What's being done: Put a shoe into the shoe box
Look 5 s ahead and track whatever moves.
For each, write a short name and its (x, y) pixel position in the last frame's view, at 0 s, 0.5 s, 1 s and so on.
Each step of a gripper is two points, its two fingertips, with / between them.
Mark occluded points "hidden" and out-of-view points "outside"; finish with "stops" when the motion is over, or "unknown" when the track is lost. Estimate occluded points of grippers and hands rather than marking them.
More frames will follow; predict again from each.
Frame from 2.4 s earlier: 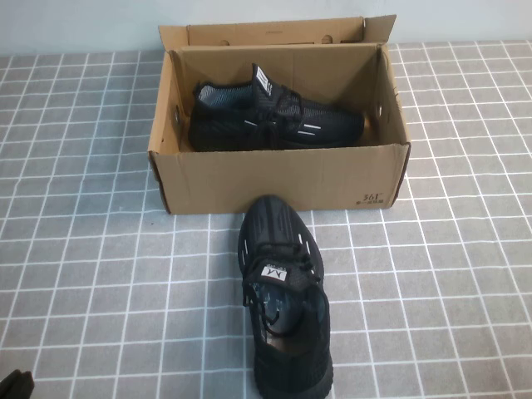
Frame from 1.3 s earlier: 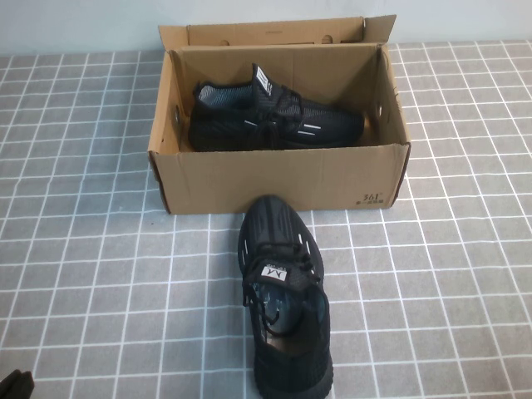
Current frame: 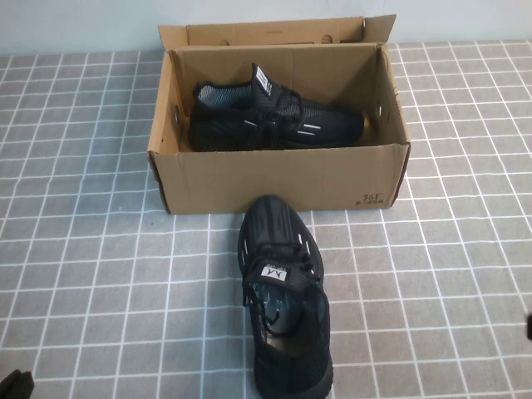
black sneaker: (285, 299) (285, 299) (285, 299) (285, 299) (285, 299) (285, 299) (330, 254) (354, 252) (348, 272) (347, 245) (359, 192)
robot's left gripper: (21, 382)/(21, 382) (21, 382)/(21, 382) (21, 382)/(21, 382) (21, 382)/(21, 382) (21, 382)/(21, 382) (21, 382)/(21, 382) (21, 382)/(21, 382) (21, 382)/(21, 382) (4, 334)/(4, 334) (66, 284)/(66, 284) (176, 198)/(176, 198)
robot's right gripper: outside (403, 277)/(403, 277) (280, 301)/(285, 278) (265, 294)/(273, 252) (277, 275)/(287, 235) (276, 271)/(279, 262) (307, 192)/(308, 190) (345, 177)/(346, 175) (327, 197)/(328, 195) (319, 195)/(320, 193) (379, 126)/(380, 125)

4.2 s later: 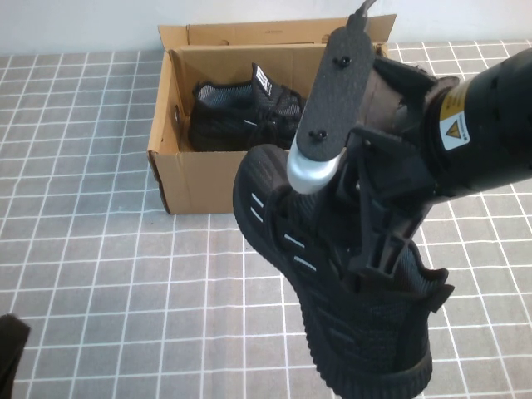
black sneaker: (341, 278) (352, 224) (363, 170) (372, 157) (377, 187) (367, 193) (367, 192) (372, 182) (335, 120) (303, 80) (292, 98)
robot's left gripper: (11, 326)/(11, 326) (119, 243)/(119, 243) (208, 182)/(208, 182) (226, 105)/(238, 128) (277, 123)/(285, 165) (304, 132)/(308, 177) (327, 156)/(329, 197) (333, 180)/(333, 184) (305, 132)/(306, 134) (302, 55)/(303, 57) (277, 85)/(277, 87)
robot's right gripper: (324, 197)/(325, 195) (332, 177)/(333, 175) (386, 97)/(387, 95) (355, 102)/(356, 100) (342, 128)/(341, 126) (333, 130)/(332, 128) (325, 140)/(324, 138) (330, 150)/(328, 139) (427, 75)/(440, 47) (484, 76)/(484, 76) outside

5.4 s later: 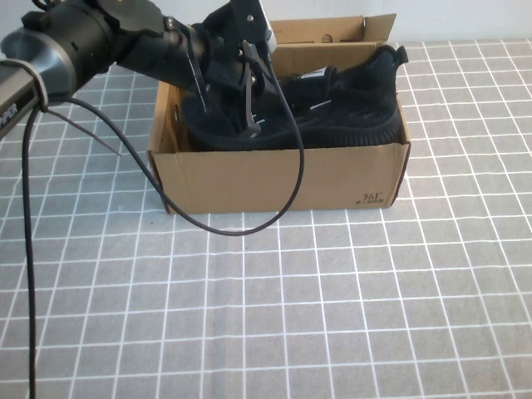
black sneaker: (295, 106) (295, 115) (293, 126) (287, 139) (286, 144) (285, 150) stops
robot's left gripper: (288, 94)/(288, 96) (289, 110)/(289, 111) (289, 112)/(290, 114) (284, 132)/(284, 133) (287, 147)/(288, 148) (282, 94)/(293, 124) (277, 6)/(281, 11) outside (57, 110)/(57, 110) outside/(0, 267) (39, 333)/(39, 333)

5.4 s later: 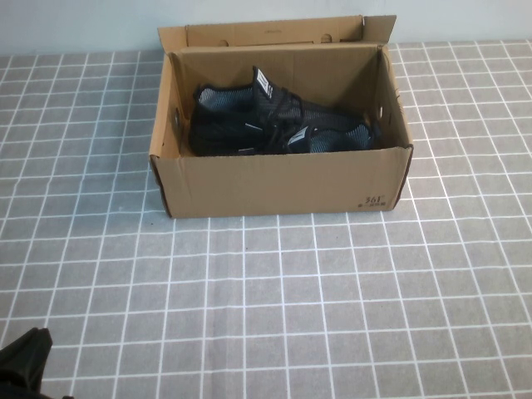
robot's left gripper: (42, 335)/(42, 335) (42, 335)/(42, 335) (42, 335)/(42, 335) (42, 335)/(42, 335) (42, 335)/(42, 335) (43, 335)/(43, 335) (1, 306)/(1, 306) outside outside stops

